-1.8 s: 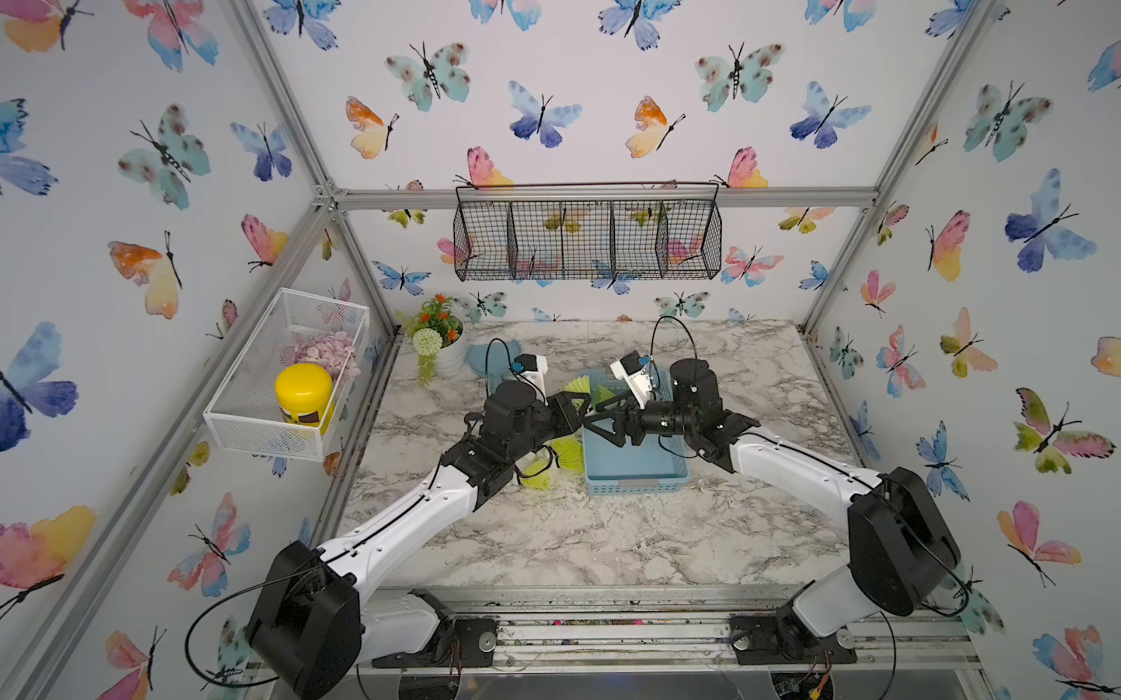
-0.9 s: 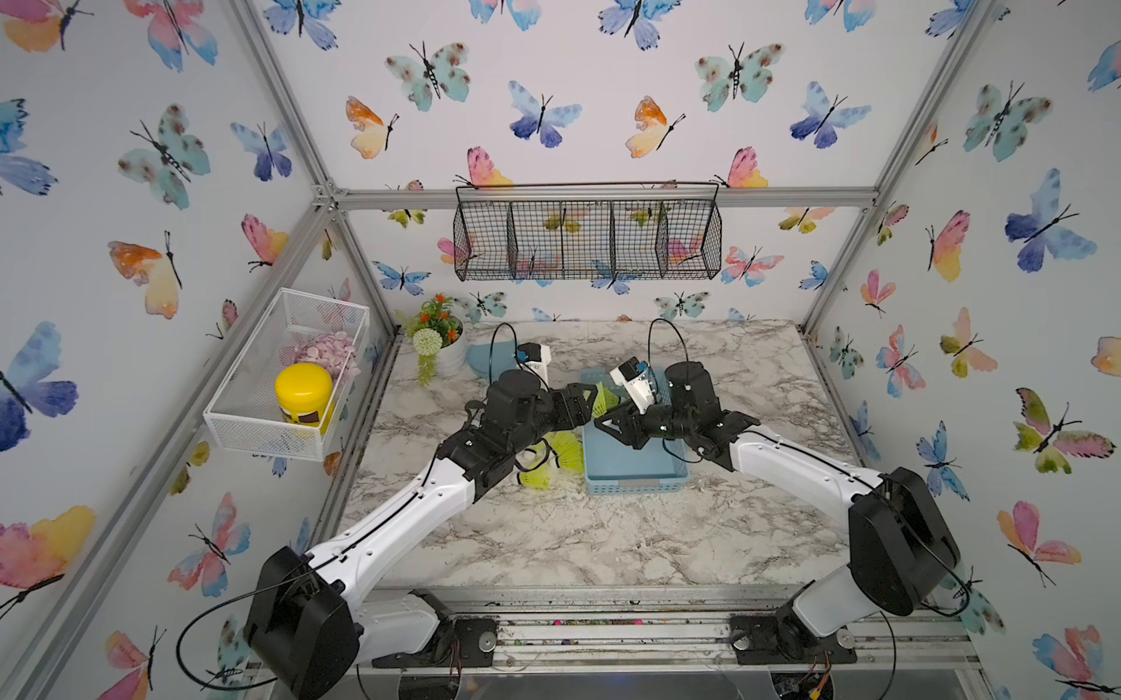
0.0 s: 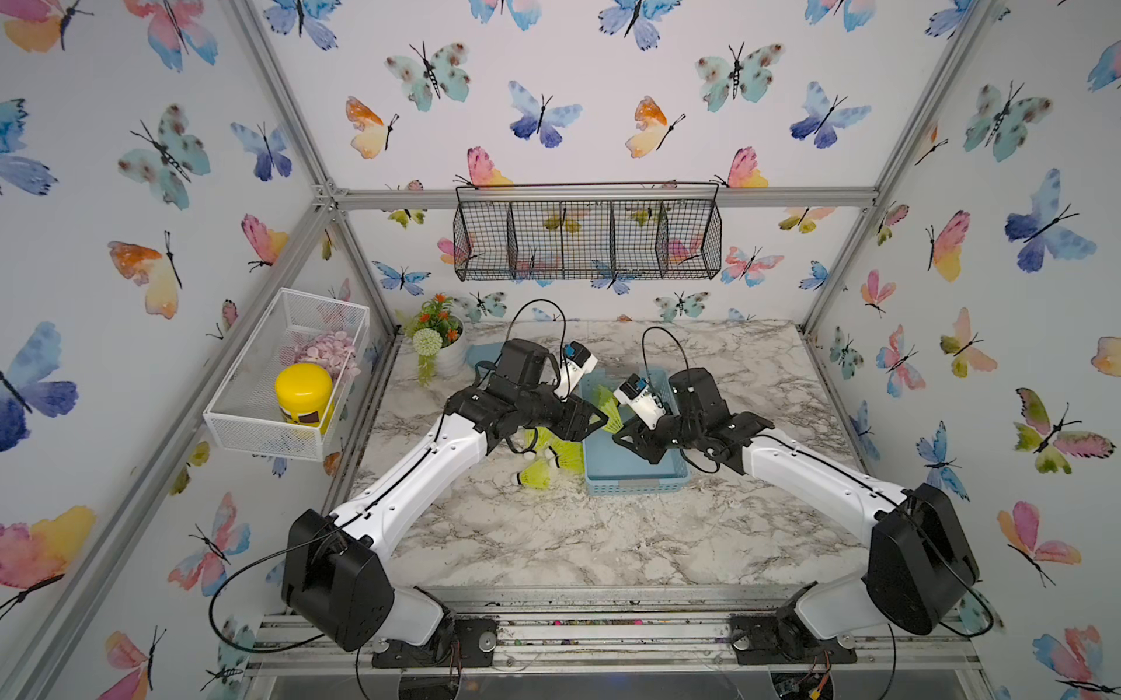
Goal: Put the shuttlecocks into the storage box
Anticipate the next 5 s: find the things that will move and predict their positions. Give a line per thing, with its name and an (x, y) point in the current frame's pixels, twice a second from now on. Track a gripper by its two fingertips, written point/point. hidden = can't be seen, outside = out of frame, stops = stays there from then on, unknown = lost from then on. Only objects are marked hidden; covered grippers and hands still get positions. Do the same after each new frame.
yellow shuttlecock: (609, 413) (608, 414) (608, 415) (609, 412) (618, 414) (628, 418) (636, 424) (641, 425) stops
left gripper: (608, 416)/(595, 429) (608, 419)/(601, 426) (610, 414)/(605, 419) (609, 406)/(606, 411) (617, 406)/(615, 412) (629, 409)/(626, 415) (638, 414)/(634, 419) (643, 416)/(639, 421) stops
right gripper: (611, 436)/(613, 441) (610, 439)/(613, 444) (624, 430)/(618, 439) (656, 418)/(660, 437) (665, 422)/(673, 442) (664, 431)/(672, 448) stops

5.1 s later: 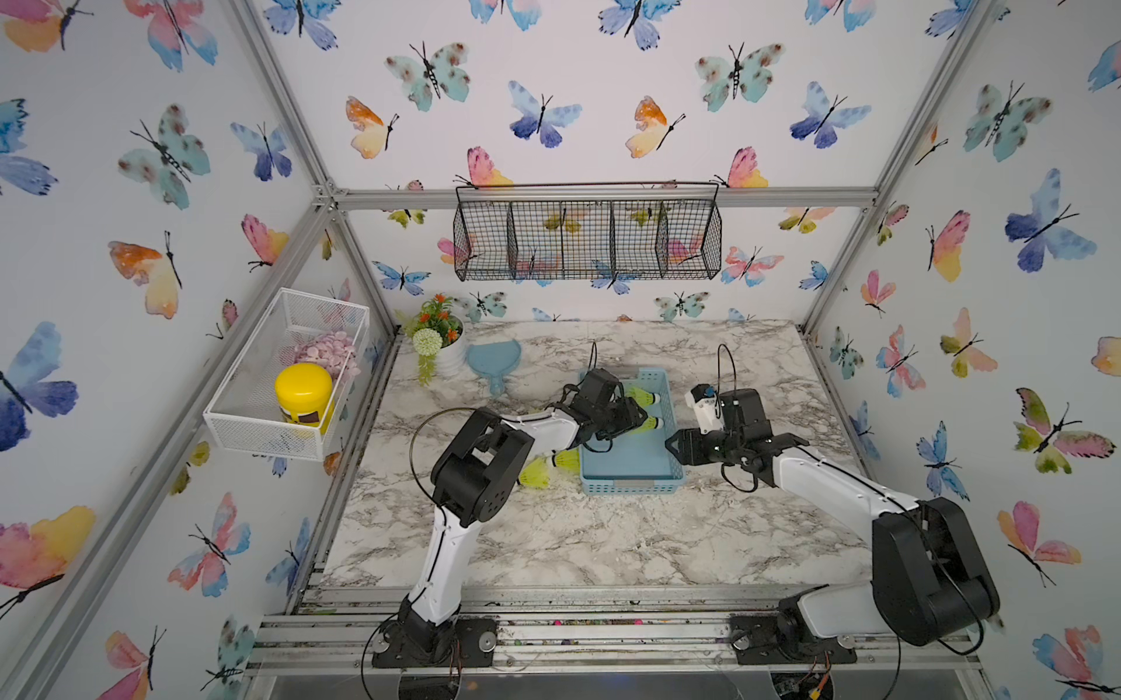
yellow shuttlecock: (534, 474) (534, 474) (534, 474) (534, 474) (535, 474) (536, 474) hidden (571, 401) (614, 399) (635, 402) (639, 400)
left gripper: (648, 411)/(639, 427) (643, 387)/(636, 404) (583, 402)/(583, 427) (560, 446)/(557, 469) (554, 466)/(551, 482) (552, 474)/(549, 484) (550, 461)/(548, 469) (561, 416)/(559, 425) (603, 396)/(601, 402) (623, 398)/(621, 403) (628, 398)/(624, 407)
right gripper: (666, 439)/(673, 453) (671, 434)/(678, 450) (676, 427)/(685, 446) (680, 425)/(687, 446) (679, 425)/(686, 446) (678, 425)/(685, 446) (675, 425)/(682, 445) (673, 420)/(660, 439) (657, 401)/(640, 423) (646, 406)/(632, 424) (638, 411)/(631, 421)

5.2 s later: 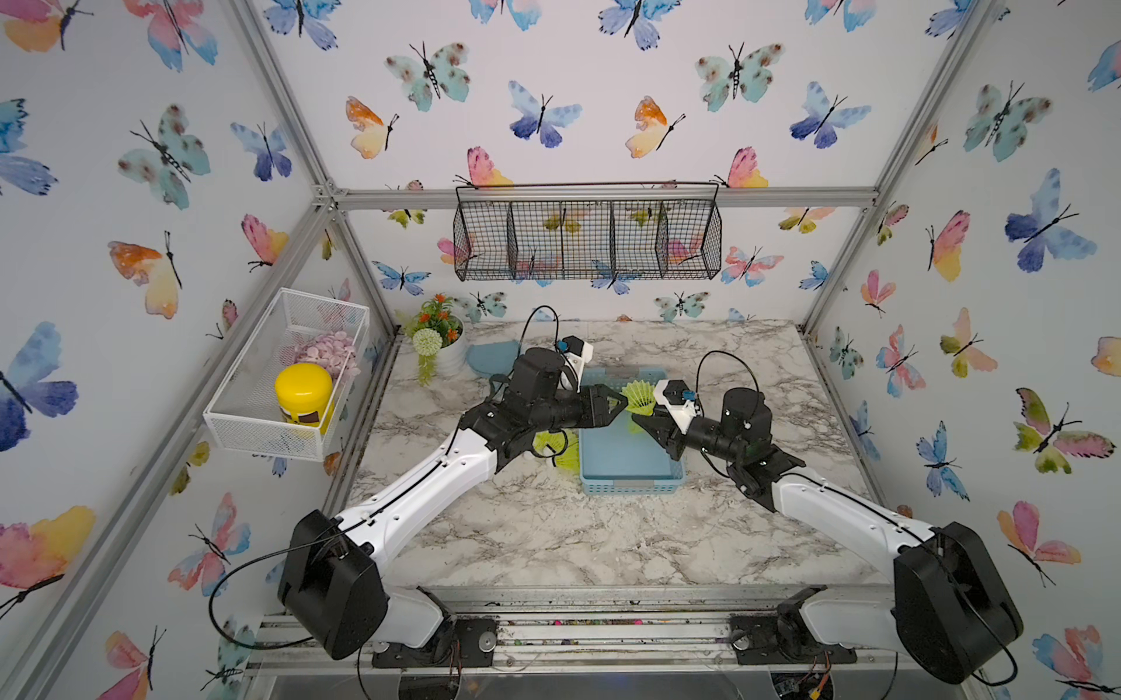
yellow shuttlecock: (639, 399) (634, 399) (630, 406) (629, 408) (624, 407) (616, 406) (608, 409) (610, 421) stops
left gripper: (629, 397)/(624, 408) (618, 397)/(606, 414) (626, 410)/(615, 421) (636, 416)/(630, 423) (630, 409)/(625, 416) (620, 402)/(617, 407) (608, 401)/(606, 407) (612, 411)/(610, 418) stops
right gripper: (634, 413)/(631, 418) (632, 414)/(628, 419) (630, 423)/(626, 428) (631, 427)/(624, 433) (642, 425)/(631, 435) (653, 422)/(646, 436) (659, 415)/(671, 440) stops

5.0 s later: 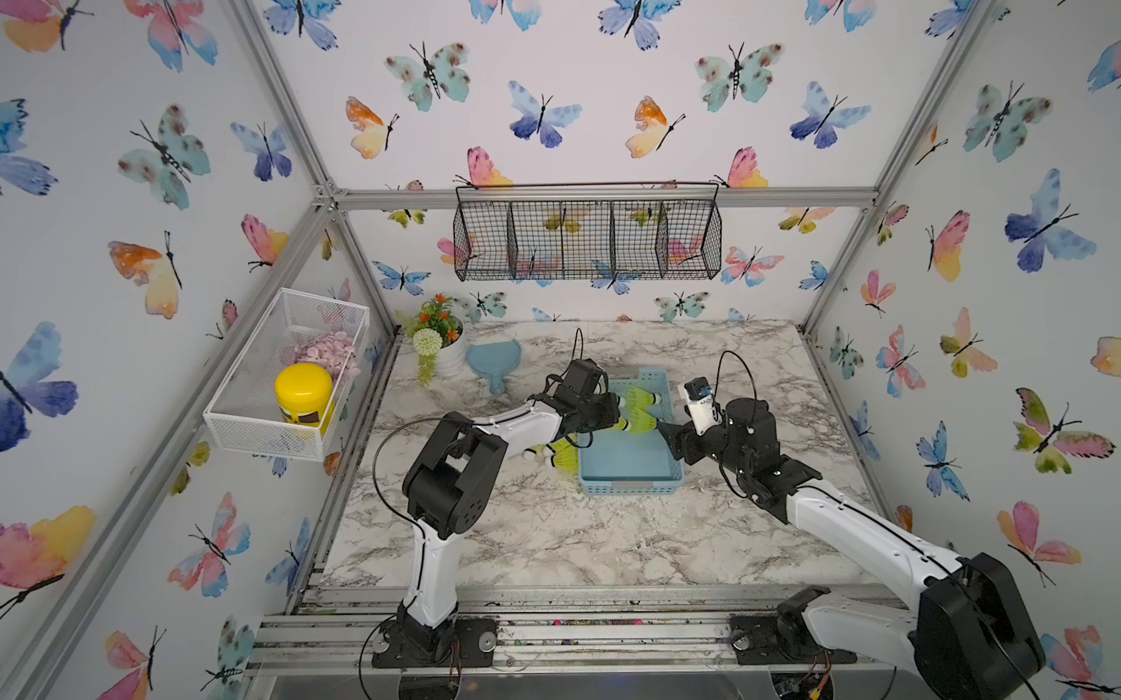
left gripper: (618, 413)/(617, 422) (620, 409)/(617, 423) (622, 405)/(618, 424) (621, 404)/(618, 425) (611, 401)/(607, 422) (563, 401)/(560, 424) (530, 423)/(531, 447) (536, 435)/(538, 453) (541, 442)/(541, 451) (543, 441)/(541, 450) (542, 433)/(541, 441)

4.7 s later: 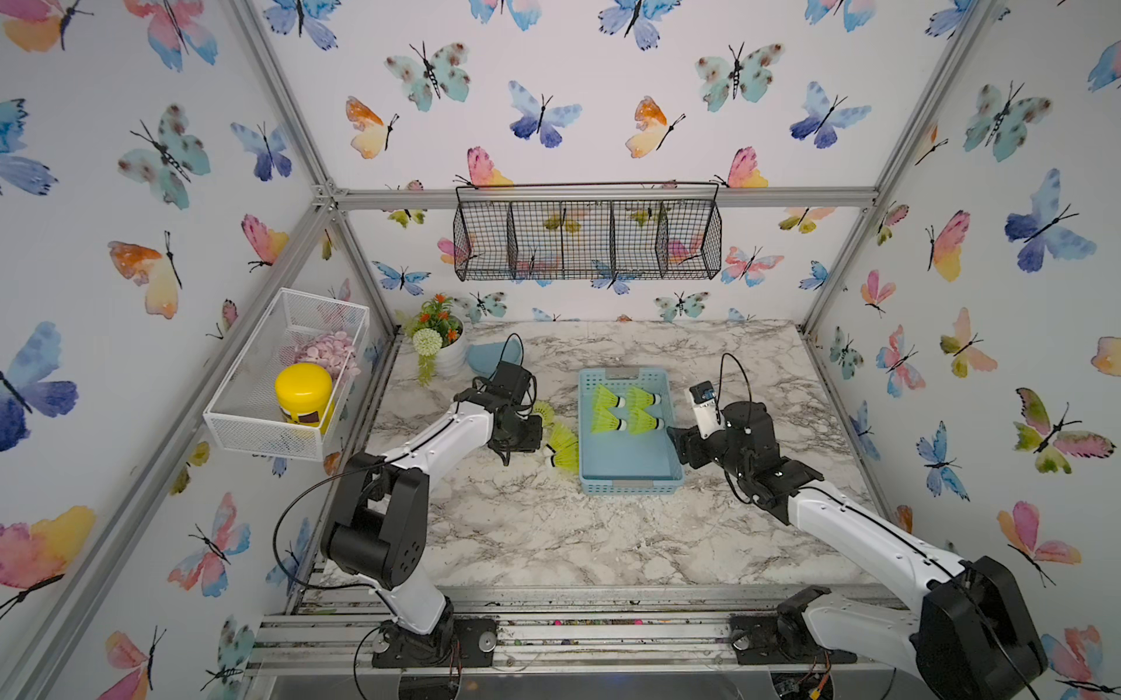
yellow shuttlecock: (538, 423) (535, 415) (564, 392) (576, 384) (582, 380) (583, 380) (583, 380) (589, 384) (596, 393) stops
yellow shuttlecock: (540, 416) (525, 421) (512, 452) (511, 471) stops
left gripper: (541, 436)/(540, 444) (547, 427)/(545, 436) (577, 402)/(574, 410) (591, 394)/(588, 401) (598, 391)/(594, 398) (599, 390)/(595, 397) (600, 389)/(594, 401) (599, 380)/(590, 401) (599, 372)/(584, 397) (598, 385)/(583, 402) (596, 393)/(588, 401)
right gripper: (667, 427)/(678, 452) (657, 430)/(666, 452) (634, 413)/(619, 432) (611, 399)/(598, 416) (596, 396)/(585, 409) (591, 399)/(585, 408) (590, 401)/(587, 408) (592, 406)/(590, 412) (598, 413)/(596, 419) (600, 417)/(599, 422) (601, 422)/(599, 427)

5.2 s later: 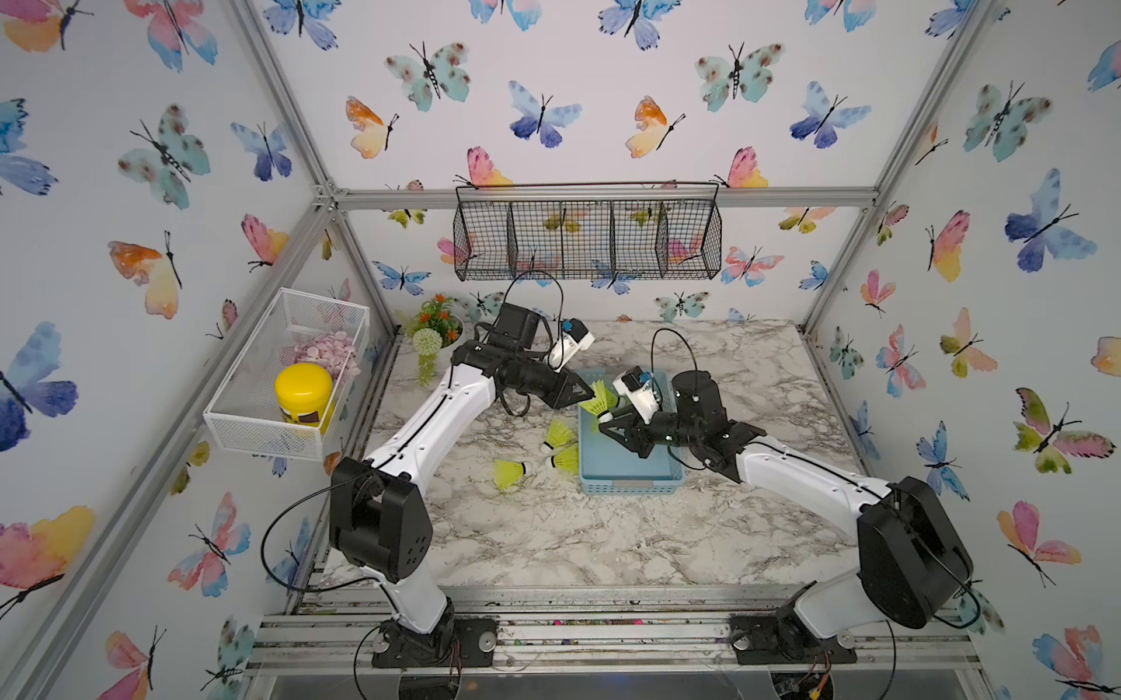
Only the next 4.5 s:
yellow shuttlecock: (597, 401) (597, 401) (599, 401) (607, 414) (629, 428) (637, 440) stops
left gripper: (595, 394)/(590, 399) (597, 395)/(592, 401) (597, 389)/(594, 394) (607, 402)/(604, 407) (629, 416)/(625, 421) (637, 428)/(633, 433) (640, 432)/(637, 437) (643, 433)/(640, 438) stops
right gripper: (601, 423)/(599, 429) (609, 416)/(601, 430) (622, 409)/(608, 429) (653, 415)/(648, 434) (672, 425)/(680, 445) (667, 430)/(675, 448) (663, 434)/(672, 450) stops

